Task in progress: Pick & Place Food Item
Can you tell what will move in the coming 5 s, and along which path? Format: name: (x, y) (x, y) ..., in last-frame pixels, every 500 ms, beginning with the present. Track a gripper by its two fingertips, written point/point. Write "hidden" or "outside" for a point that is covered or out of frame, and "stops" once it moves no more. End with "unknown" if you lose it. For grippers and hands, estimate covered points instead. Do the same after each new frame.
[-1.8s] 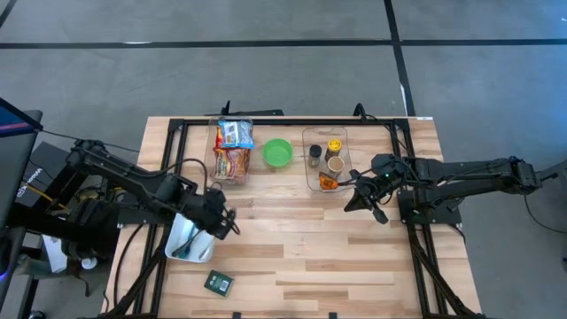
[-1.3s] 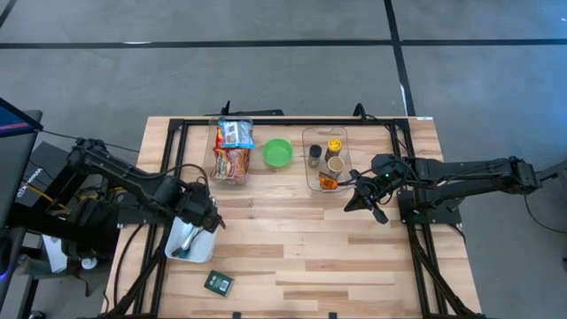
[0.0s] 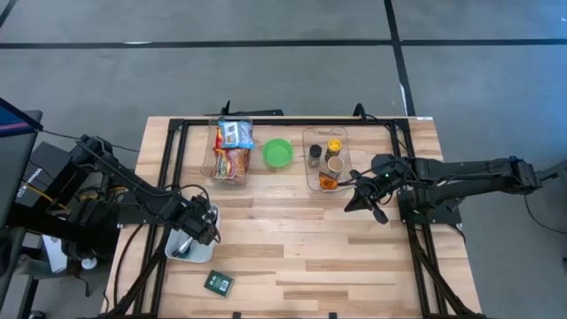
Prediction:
robot's left gripper: (200, 227)/(201, 228) (199, 228)/(202, 230) (198, 228)/(201, 231) (203, 237)/(206, 240) (206, 237)/(209, 239) (215, 226)/(215, 226) (242, 219)/(242, 219) (248, 251)/(248, 251) (259, 277)/(259, 277) (262, 278)/(262, 278) (265, 278)/(265, 278)

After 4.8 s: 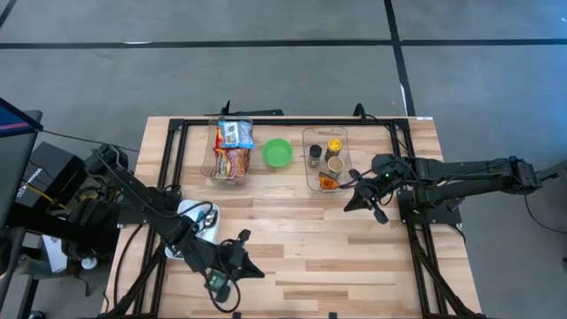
robot's left gripper: (264, 277)/(264, 277) (266, 278)/(266, 278) (266, 278)/(266, 278) (266, 278)/(266, 278) (266, 278)/(266, 278) (266, 278)/(266, 278) (266, 278)/(266, 278) (258, 273)/(258, 273) (247, 264)/(247, 264) (250, 265)/(250, 265) (253, 272)/(253, 272)
robot's right gripper: (344, 210)/(344, 210) (345, 214)/(345, 214) (358, 196)/(358, 196) (354, 189)/(354, 189) (354, 160)/(354, 160) (368, 164)/(368, 164) (366, 169)/(366, 169) stops

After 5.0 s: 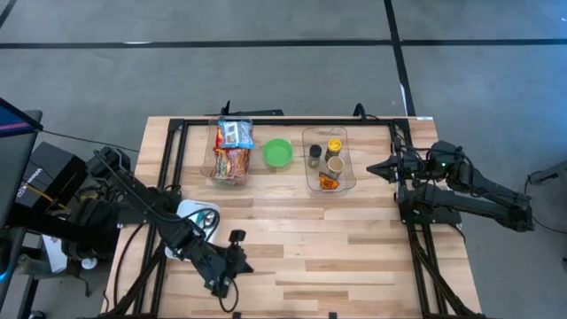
robot's left gripper: (253, 272)/(253, 272) (223, 280)/(223, 280) (219, 279)/(219, 279) (224, 274)/(219, 282) (230, 274)/(220, 290) (226, 273)/(217, 288) (222, 277)/(213, 292) (221, 279)/(211, 294) stops

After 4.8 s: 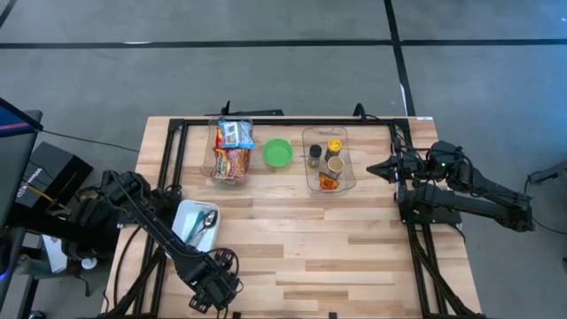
small dark green box: hidden hidden hidden hidden hidden hidden hidden hidden (232, 276) (248, 265) (269, 252)
robot's left gripper: (224, 275)/(213, 296) (222, 275)/(212, 296) (220, 274)/(210, 294) (219, 273)/(209, 293) (219, 273)/(209, 293) (219, 275)/(211, 291) (219, 275)/(211, 292) (220, 275)/(212, 292) (229, 270)/(221, 287) (246, 257)/(239, 274) (266, 245)/(260, 262)

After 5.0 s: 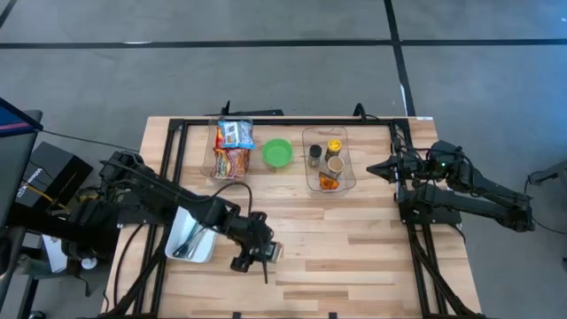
small dark green box: (269, 252) (276, 242) (283, 233) (289, 225) (292, 220) (292, 219) (291, 220) (292, 219) (292, 215) (292, 212) (292, 211)
robot's left gripper: (266, 245)/(260, 262) (270, 238)/(262, 254) (283, 226)/(275, 241) (291, 219)/(285, 235) (292, 214)/(287, 231) (292, 214)/(287, 231) (292, 215)/(287, 231) (292, 215)/(287, 231) (292, 209)/(288, 226) (292, 205)/(289, 222) (292, 204)/(290, 221)
robot's right gripper: (366, 169)/(366, 169) (366, 169)/(366, 169) (366, 169)/(366, 169) (366, 169)/(366, 169) (366, 169)/(366, 169) (366, 169)/(366, 169) (366, 169)/(366, 169) (366, 168)/(366, 168) (354, 169)/(354, 169) (343, 173)/(343, 173) (332, 186)/(332, 186)

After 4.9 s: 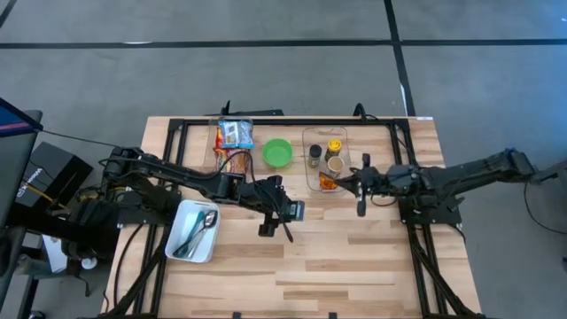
robot's right gripper: (335, 182)/(335, 182) (319, 198)/(319, 198) (307, 207)/(307, 207) (306, 210)/(306, 201) (305, 221)/(307, 194) (302, 218)/(305, 194) stops

